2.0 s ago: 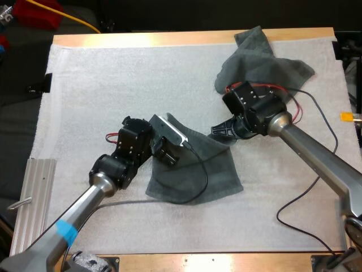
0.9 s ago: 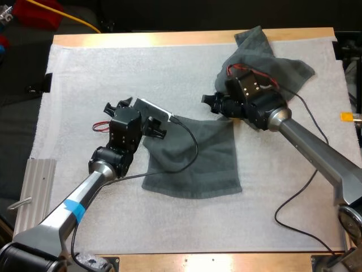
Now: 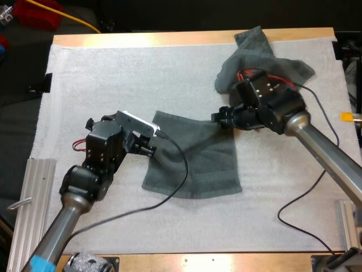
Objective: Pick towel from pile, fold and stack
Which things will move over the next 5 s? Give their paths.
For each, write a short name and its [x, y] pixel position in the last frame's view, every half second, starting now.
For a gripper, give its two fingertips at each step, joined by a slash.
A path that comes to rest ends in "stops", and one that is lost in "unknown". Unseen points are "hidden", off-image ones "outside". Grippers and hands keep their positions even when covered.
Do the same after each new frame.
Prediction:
robot's left gripper: [123, 114]/[150, 121] [115, 133]/[143, 141] [119, 162]/[145, 173] [123, 184]/[147, 195] [118, 197]/[143, 206] [109, 204]/[134, 212] stops
robot's right gripper: [221, 118]/[246, 109] [218, 132]/[243, 118] [232, 149]/[259, 135] [257, 172]/[286, 161] [266, 187]/[294, 178] [260, 183]/[287, 175] [244, 190]/[268, 184] [233, 184]/[254, 183] [228, 187]/[247, 187] [224, 181]/[242, 184] [231, 180]/[237, 181]

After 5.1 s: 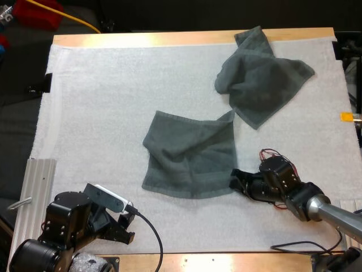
dark grey towel: [192, 156] [198, 160] [201, 161] [204, 162] [204, 162] [204, 162] [204, 162] [204, 165] [203, 169] [202, 180] [201, 175]
robot's left gripper: [109, 201]/[135, 209] [113, 195]/[139, 203] [139, 190]/[161, 195] [151, 179]/[172, 182] [158, 184]/[178, 185] [165, 190]/[183, 189] [173, 196]/[183, 195] [176, 196]/[176, 196] [169, 192]/[169, 192] [168, 215]/[169, 215] [167, 197]/[167, 197]
robot's right gripper: [234, 181]/[236, 182] [247, 193]/[247, 193] [255, 198]/[256, 198] [255, 198]/[256, 198] [255, 198]/[256, 198] [255, 198]/[256, 198] [255, 198]/[256, 198] [255, 198]/[255, 198] [250, 183]/[251, 182] [253, 202]/[253, 202] [249, 182]/[250, 182]

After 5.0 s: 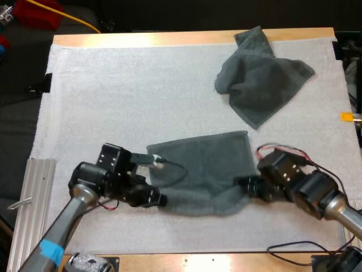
dark grey towel: [201, 175] [200, 164] [200, 161] stops
robot's left gripper: [167, 197]/[167, 197] [160, 175]/[160, 175] [161, 165]/[162, 165] [158, 162]/[158, 162] [154, 160]/[164, 153] [159, 150]/[168, 138] [162, 149]/[170, 136] [160, 147]/[165, 134] [140, 143]/[142, 130] [130, 160]/[142, 154] [132, 177]/[151, 181]
robot's right gripper: [249, 182]/[250, 182] [245, 156]/[245, 156] [241, 148]/[242, 148] [239, 142]/[240, 142] [239, 140]/[241, 141] [228, 121]/[241, 129] [221, 126]/[233, 133] [227, 136]/[242, 136] [236, 155]/[252, 152] [245, 173]/[261, 167] [238, 190]/[245, 185]

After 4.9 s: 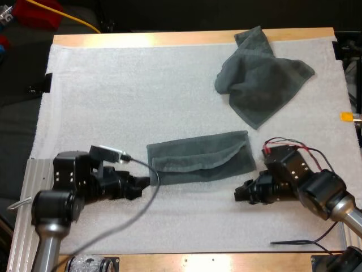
robot's left gripper: [132, 174]/[150, 175] [131, 189]/[151, 197] [131, 190]/[152, 198] [131, 190]/[152, 198] [132, 190]/[152, 198] [132, 190]/[152, 198] [132, 190]/[152, 198] [134, 191]/[154, 199] [136, 192]/[155, 201] [141, 186]/[159, 194] [140, 166]/[158, 175]
robot's right gripper: [238, 190]/[248, 183] [237, 173]/[237, 173] [229, 165]/[229, 165] [216, 168]/[216, 167] [211, 175]/[212, 175] [207, 173]/[207, 173] [205, 168]/[205, 168] [197, 140]/[197, 140] [191, 130]/[214, 119] [220, 143]/[245, 129] [242, 151]/[268, 136]

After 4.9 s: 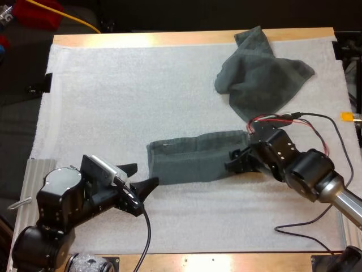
dark grey towel: [201, 159] [201, 159] [201, 159] [201, 159] [201, 159] [200, 159] [210, 159] [224, 159] [237, 159] [250, 160] [243, 160]
robot's left gripper: [140, 167]/[158, 176] [142, 167]/[159, 177] [143, 169]/[160, 177] [143, 169]/[160, 178] [143, 169]/[160, 178] [143, 169]/[160, 177] [144, 170]/[160, 178] [144, 184]/[161, 189] [144, 187]/[161, 192] stops
robot's right gripper: [235, 153]/[260, 137] [259, 141]/[285, 133] [259, 137]/[280, 133] [250, 143]/[268, 142] [240, 144]/[256, 145] [232, 149]/[244, 150] [249, 152]/[250, 152] [277, 156]/[278, 155] [301, 150]/[302, 150] [285, 153]/[286, 153] [256, 153]/[257, 153]

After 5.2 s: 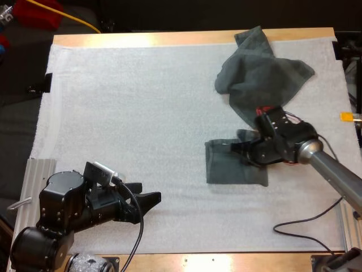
robot's left gripper: [144, 188]/[161, 192] [145, 188]/[161, 192] [145, 188]/[161, 192] [145, 188]/[161, 192] [145, 188]/[161, 192] [145, 188]/[161, 192] [145, 186]/[161, 191] [147, 180]/[163, 187] [151, 175]/[168, 180] [164, 160]/[180, 160] [188, 160]/[206, 158]
robot's right gripper: [243, 155]/[244, 154] [227, 157]/[228, 157] [221, 156]/[228, 156] [212, 150]/[228, 147] [200, 165]/[217, 161] [199, 169]/[216, 165] [211, 162]/[229, 154] [230, 160]/[250, 151] [246, 166]/[266, 156] [248, 167]/[276, 153] [248, 167]/[277, 153]

